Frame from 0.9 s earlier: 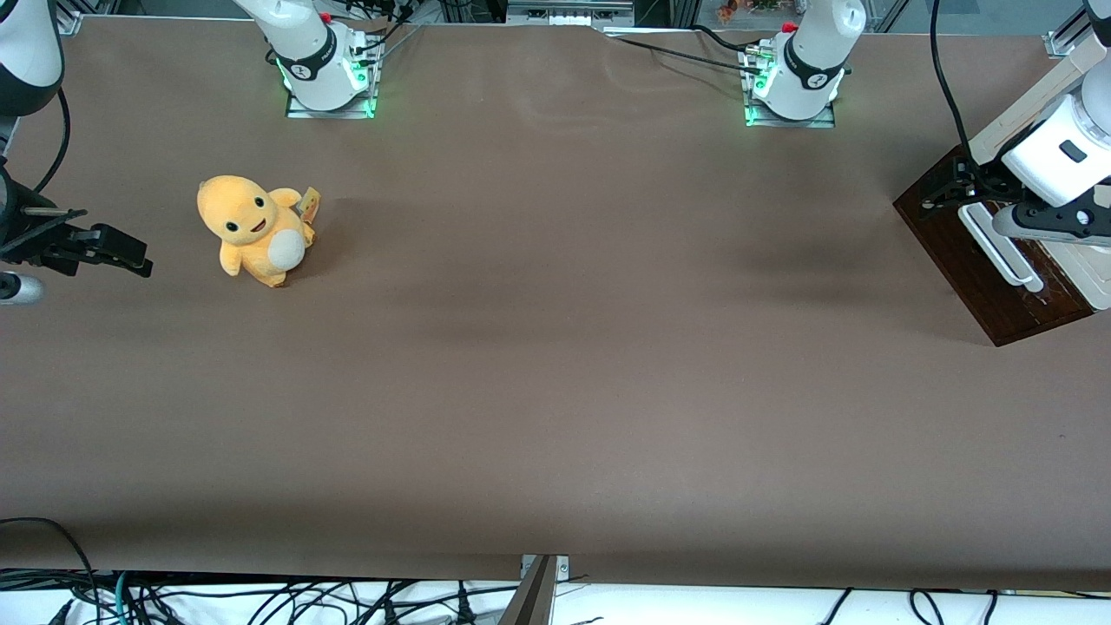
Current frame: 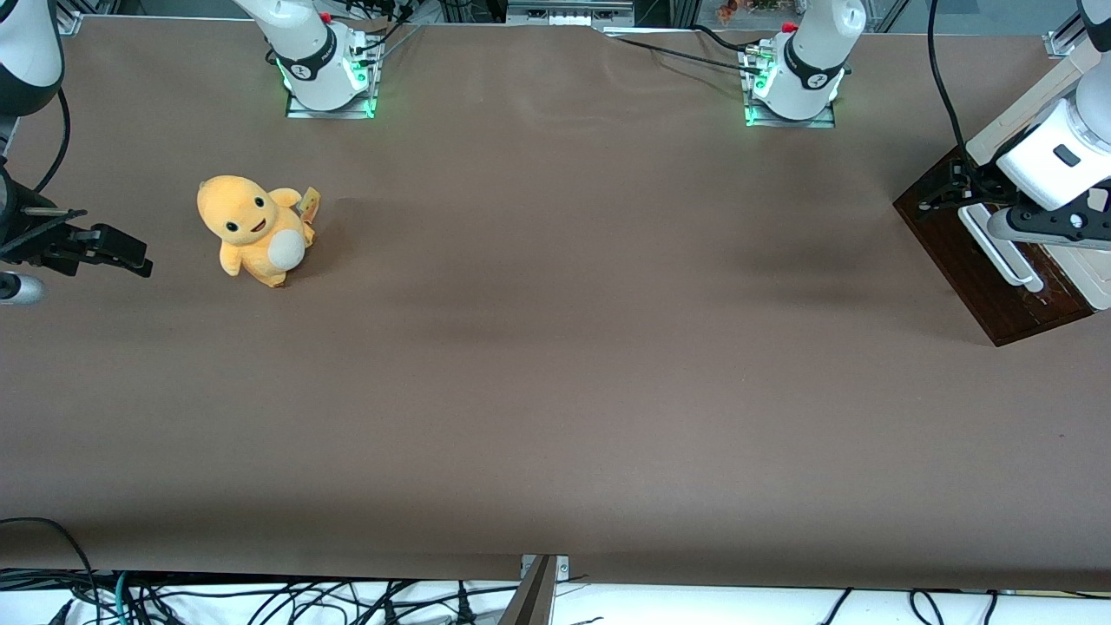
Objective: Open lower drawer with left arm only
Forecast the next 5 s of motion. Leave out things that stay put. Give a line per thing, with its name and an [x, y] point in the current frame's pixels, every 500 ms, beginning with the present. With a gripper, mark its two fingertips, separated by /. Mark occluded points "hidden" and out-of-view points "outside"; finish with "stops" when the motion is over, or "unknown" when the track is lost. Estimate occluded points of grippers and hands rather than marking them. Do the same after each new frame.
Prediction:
gripper: [918, 215]/[989, 222] [919, 215]/[990, 222] [919, 215]/[990, 222] [903, 230]/[970, 237] [897, 269]/[961, 269] [918, 278]/[976, 269] [942, 267]/[995, 255] [971, 266]/[1022, 257] [995, 258]/[1016, 255] [999, 258]/[1011, 255] [981, 266]/[993, 264]

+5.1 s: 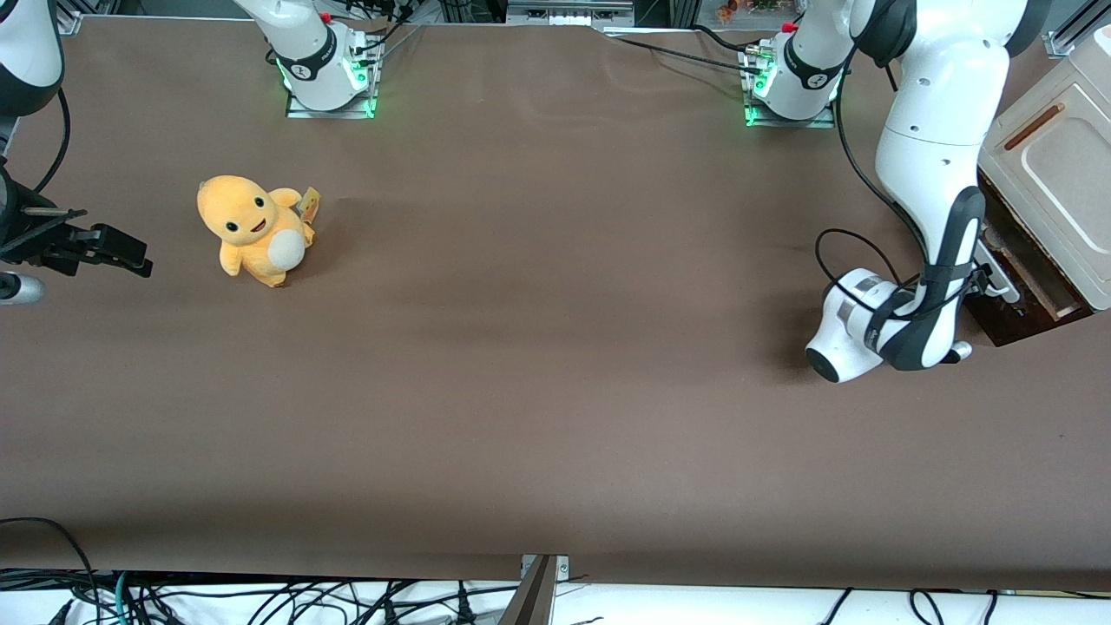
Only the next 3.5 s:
gripper: [977, 268]/[989, 266] [962, 274]/[974, 272] [922, 286]/[944, 283] [893, 303]/[941, 291] [843, 346]/[895, 320] [889, 375]/[943, 352] [966, 293]/[1033, 289] [923, 245]/[994, 249]

